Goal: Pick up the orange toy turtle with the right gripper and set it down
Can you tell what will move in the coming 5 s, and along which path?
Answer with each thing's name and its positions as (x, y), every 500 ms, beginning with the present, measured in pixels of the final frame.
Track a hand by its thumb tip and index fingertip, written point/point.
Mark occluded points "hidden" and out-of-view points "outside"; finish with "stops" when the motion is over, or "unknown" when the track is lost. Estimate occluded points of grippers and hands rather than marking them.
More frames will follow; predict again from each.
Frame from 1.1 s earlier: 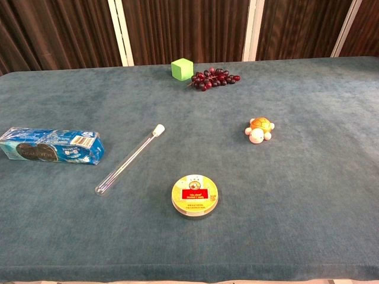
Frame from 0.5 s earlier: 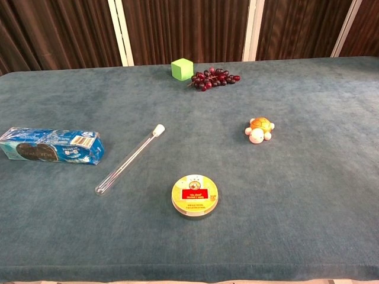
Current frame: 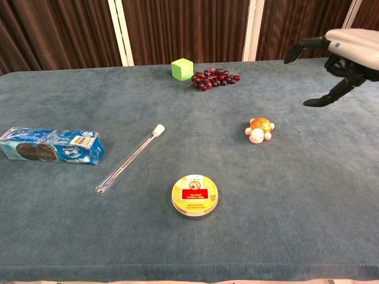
orange toy turtle: (259, 130) (259, 130) (259, 130) (263, 130) (268, 130) (270, 131) (269, 134) (269, 134) (269, 133) (276, 132) (278, 132)
right robot hand: (304, 104)/(285, 62) (279, 117)/(266, 93) (271, 130)/(260, 110) (269, 133)/(264, 118) (270, 130)/(271, 122) (275, 131)/(273, 116) (285, 133)/(270, 94) (279, 139)/(265, 111) (269, 140)/(266, 125) (270, 136)/(279, 125) (273, 136)/(278, 126)

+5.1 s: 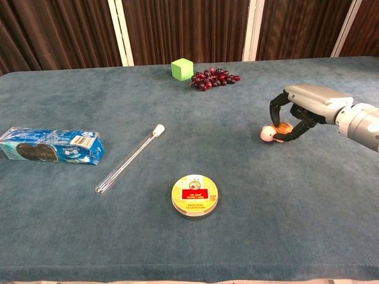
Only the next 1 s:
orange toy turtle: (278, 132) (285, 135) (285, 135)
right robot hand: (274, 136)/(277, 126) (303, 144)/(284, 101) outside

